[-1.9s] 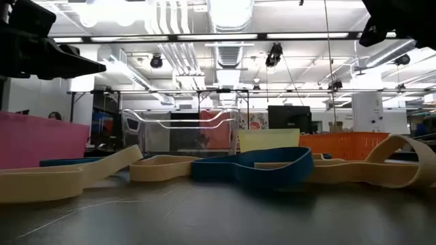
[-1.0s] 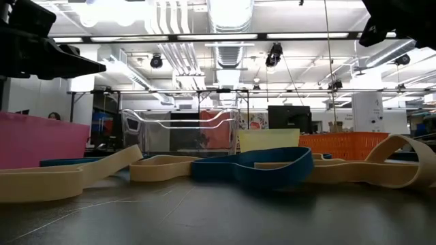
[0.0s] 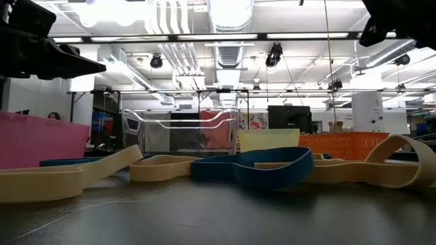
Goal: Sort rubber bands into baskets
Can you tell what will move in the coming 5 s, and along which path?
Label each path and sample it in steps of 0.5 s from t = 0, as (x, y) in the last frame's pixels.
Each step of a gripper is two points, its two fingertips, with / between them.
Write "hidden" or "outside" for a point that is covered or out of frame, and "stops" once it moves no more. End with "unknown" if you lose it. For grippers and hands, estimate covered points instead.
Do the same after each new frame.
blue rubber band: (308, 159) (308, 159) (308, 159) (308, 159) (308, 159) (308, 159) (308, 159) (308, 158) (262, 107) (211, 97) (196, 144)
left gripper: (106, 66)/(106, 70) (106, 66)/(106, 70) (100, 40)/(106, 51) (90, 5)/(102, 20) (104, 19)/(111, 34) (111, 24)/(118, 38) (116, 25)/(124, 38) (119, 27)/(127, 40) (120, 25)/(128, 39) stops
right gripper: (359, 42)/(365, 46) (359, 42)/(365, 46) (358, 44)/(364, 49) (333, 72)/(337, 75) (313, 102)/(317, 106) (305, 129)/(309, 132) (302, 151)/(308, 153) (305, 159)/(310, 160) (254, 82)/(259, 84) (211, 71)/(221, 75) (219, 78)/(225, 82)

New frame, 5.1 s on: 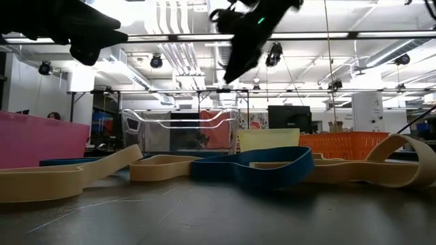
thin green rubber band: hidden hidden hidden hidden (276, 112) (265, 67) hidden hidden hidden hidden hidden
left gripper: (121, 24)/(128, 38) (126, 28)/(133, 42) (129, 31)/(136, 44) (129, 31)/(136, 44) (129, 31)/(136, 44) (130, 29)/(136, 43) (130, 28)/(137, 41) (130, 26)/(137, 40) stops
right gripper: (223, 80)/(228, 84) (263, 119)/(267, 123) (284, 154)/(289, 158) (282, 152)/(287, 154) (270, 108)/(275, 111) (275, 72)/(281, 75) (306, 97)/(311, 101) (336, 123)/(342, 126) (355, 150)/(361, 152) (340, 143)/(345, 144) (304, 106)/(307, 108)

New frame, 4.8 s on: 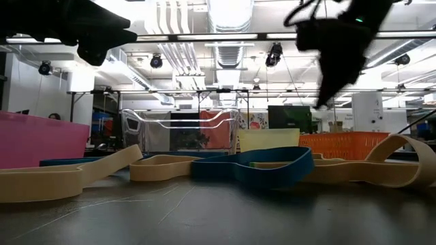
left gripper: (130, 23)/(138, 37) (130, 24)/(137, 38) (130, 25)/(137, 38) (129, 24)/(137, 37) (129, 24)/(137, 38) (140, 37)/(146, 50) (162, 80)/(162, 88) (166, 131)/(160, 135) (165, 159)/(154, 162) (165, 150)/(158, 157) (165, 157)/(159, 161)
right gripper: (315, 107)/(319, 108) (286, 105)/(289, 107) (263, 111)/(267, 114) (266, 148)/(271, 151) (262, 149)/(267, 152) (267, 111)/(271, 115) (270, 131)/(276, 135) (274, 151)/(282, 154) (269, 115)/(275, 117) (265, 106)/(269, 109) (264, 107)/(268, 110)

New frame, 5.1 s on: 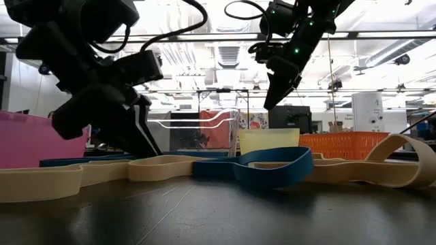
blue rubber band: (181, 160) (192, 140) (189, 115) (176, 108) (165, 136) (158, 153) stops
tan rubber band: (371, 165) (371, 165) (371, 165) (371, 165) (371, 165) (371, 165) (371, 165) (369, 161) (334, 127) (332, 133) (329, 140)
tan rubber band: (294, 165) (294, 165) (294, 165) (294, 165) (294, 165) (294, 165) (294, 165) (294, 165) (279, 166) (277, 166) (275, 166)
left gripper: (166, 160)/(159, 162) (171, 123)/(166, 126) (174, 88)/(170, 92) (175, 66)/(171, 70) (176, 61)/(172, 65) (177, 74)/(173, 78) (178, 115)/(174, 119) (181, 140)/(176, 144) (179, 150)/(174, 156) (180, 123)/(176, 128) (181, 97)/(177, 101)
right gripper: (264, 107)/(268, 110) (267, 108)/(272, 112) (267, 105)/(272, 109) (275, 110)/(279, 114) (295, 132)/(300, 136) (308, 150)/(314, 154) (311, 164)/(316, 167) (303, 146)/(309, 149) (324, 86)/(330, 88) (329, 92)/(333, 94) (333, 98)/(337, 100)

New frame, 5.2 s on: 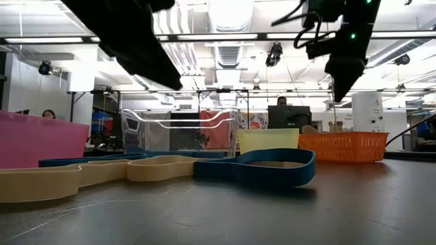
tan rubber band: (274, 166) (274, 166) (274, 166) (292, 140) (316, 107) (332, 104) (338, 145) stops
small green rubber band: hidden hidden hidden hidden hidden (313, 165) (313, 165) (313, 165) (313, 165) (290, 125) (273, 133)
left gripper: (182, 86)/(178, 90) (168, 64)/(164, 68) (161, 51)/(157, 55) (160, 39)/(157, 43) (159, 23)/(156, 28) (158, 13)/(155, 18) (156, 11)/(153, 15) (152, 8)/(149, 12) (150, 5)/(146, 10) (147, 8)/(144, 13) (145, 12)/(142, 17)
right gripper: (334, 100)/(339, 102) (299, 126)/(309, 128) (272, 157)/(287, 160) (286, 133)/(298, 135) (308, 95)/(316, 96) (325, 80)/(330, 81) (334, 100)/(339, 102) (307, 127)/(314, 129) (311, 160)/(320, 162) (295, 125)/(300, 126) (275, 105)/(279, 107)

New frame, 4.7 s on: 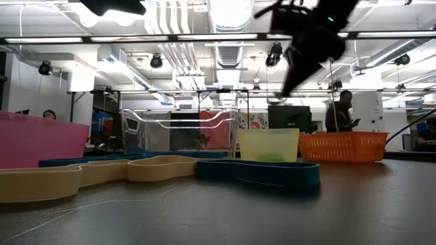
small green rubber band: (275, 98) (271, 156) stops
blue rubber band: (258, 173) (258, 173) (258, 173) (258, 173) (236, 121) (214, 69) (207, 114) (201, 151) stops
tan rubber band: (174, 168) (174, 168) (174, 168) (174, 168) (174, 168) (174, 168) (174, 168) (175, 168) (171, 142) (142, 39) hidden
left gripper: (146, 10)/(143, 15) (144, 13)/(142, 18) (144, 14)/(142, 20) (141, 26)/(138, 31) (158, 67)/(153, 74) (175, 108)/(168, 117) (186, 132)/(180, 141) (195, 153)/(190, 160) (184, 135)/(177, 141) (140, 36)/(134, 42) (96, 33)/(91, 38)
right gripper: (281, 96)/(285, 97) (272, 110)/(275, 113) (272, 103)/(276, 106) (275, 165)/(283, 168) (249, 110)/(256, 112) (223, 54)/(228, 56) (224, 55)/(232, 58) (225, 56)/(234, 59) outside outside outside

